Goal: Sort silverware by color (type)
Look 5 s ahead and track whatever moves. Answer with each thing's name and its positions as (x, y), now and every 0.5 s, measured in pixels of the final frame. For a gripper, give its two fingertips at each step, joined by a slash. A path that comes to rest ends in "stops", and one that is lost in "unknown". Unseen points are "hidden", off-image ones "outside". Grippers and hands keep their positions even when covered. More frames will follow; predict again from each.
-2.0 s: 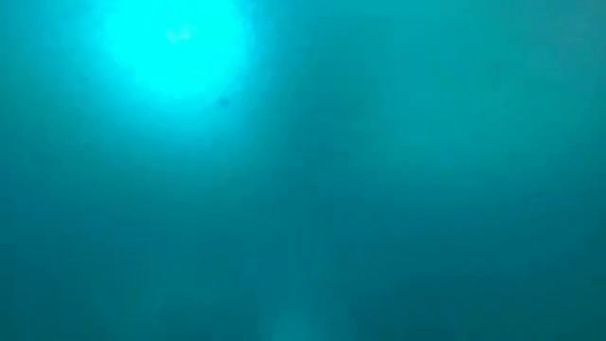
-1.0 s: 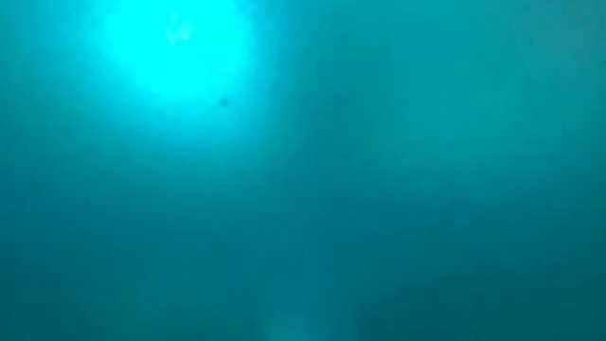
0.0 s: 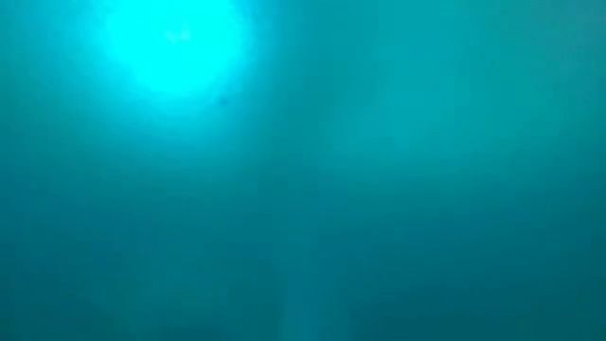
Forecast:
robot's left gripper: (285, 211)/(282, 211) (317, 221)/(311, 226) (314, 255)/(309, 258) (316, 251)/(316, 251) (311, 199)/(311, 199) (301, 142)/(301, 142) (302, 159)/(303, 160) (292, 137)/(292, 134) (254, 114)/(253, 107) (206, 111)/(205, 101) (217, 49)/(212, 34)
robot's right gripper: (473, 144)/(473, 143) (471, 143)/(471, 143) (470, 142)/(470, 142) (469, 142)/(469, 142) (469, 142)/(469, 142) (469, 142)/(469, 142) (469, 142)/(469, 142) (469, 142)/(469, 142) (466, 141)/(466, 141) (466, 141)/(463, 140) (423, 115)/(419, 115)

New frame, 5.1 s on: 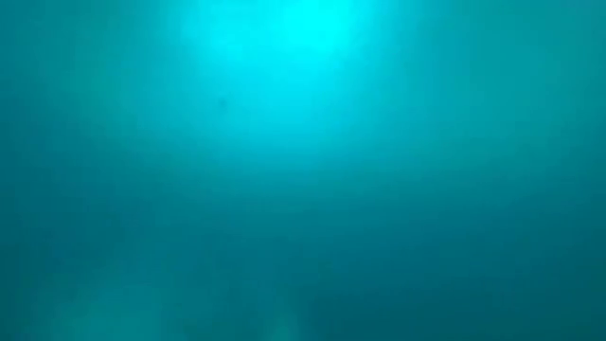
robot's left gripper: (213, 55)/(208, 40) (190, 45)/(179, 29) (173, 48)/(162, 34) (176, 34)/(166, 18) (176, 33)/(166, 18) (180, 18)/(169, 2) (184, 16)/(174, 1) (181, 17)/(171, 2) (169, 9)/outside outside outside
robot's right gripper: (406, 99)/(403, 99) (472, 128)/(476, 132) outside outside outside outside outside (591, 110)/(590, 111) (447, 31)/(446, 32) (446, 11)/(426, 44) (459, 86)/(443, 104)

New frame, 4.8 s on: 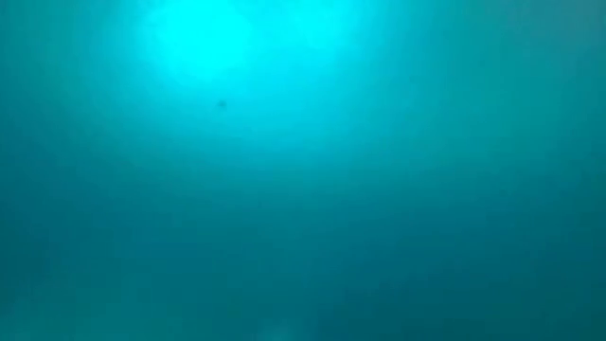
robot's left gripper: outside outside outside (112, 33)/(99, 21) (127, 60)/(115, 49) (133, 75)/(122, 64) stops
robot's right gripper: (460, 64)/(439, 87) (446, 86)/(436, 102) (442, 124)/(439, 134) (448, 130)/(444, 140) (444, 133)/(441, 142) (444, 135)/(442, 143) (447, 133)/(444, 142) (466, 157)/(463, 164) (470, 112)/(465, 123) (463, 111)/(459, 122) (462, 113)/(459, 124)

